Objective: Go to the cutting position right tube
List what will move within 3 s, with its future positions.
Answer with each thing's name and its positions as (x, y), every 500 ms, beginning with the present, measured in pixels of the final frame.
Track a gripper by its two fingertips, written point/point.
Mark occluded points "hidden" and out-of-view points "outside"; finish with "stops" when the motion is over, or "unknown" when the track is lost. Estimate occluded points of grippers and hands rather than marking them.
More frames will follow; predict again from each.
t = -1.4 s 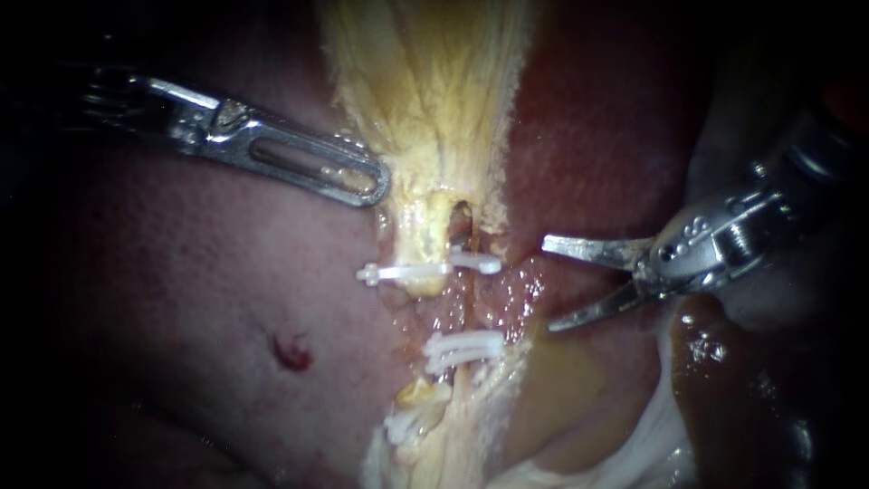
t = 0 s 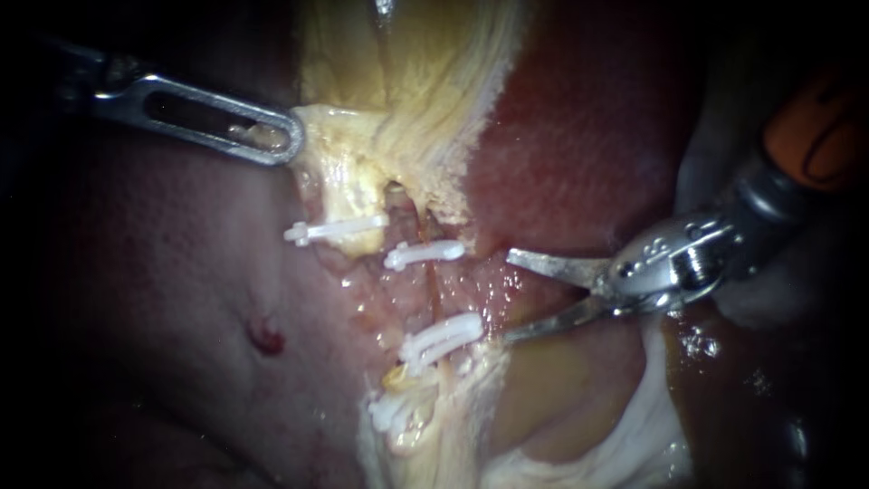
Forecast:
thin tube with white clips: (434, 285) (436, 289) (436, 289) (435, 289) (430, 290) (424, 291) (415, 289)
right gripper: (508, 255)/(498, 338) (458, 263)/(449, 331) (439, 266)/(421, 323) (414, 279)/(412, 339) (380, 289)/(397, 352) (365, 296)/(383, 360) (342, 299)/(358, 362)

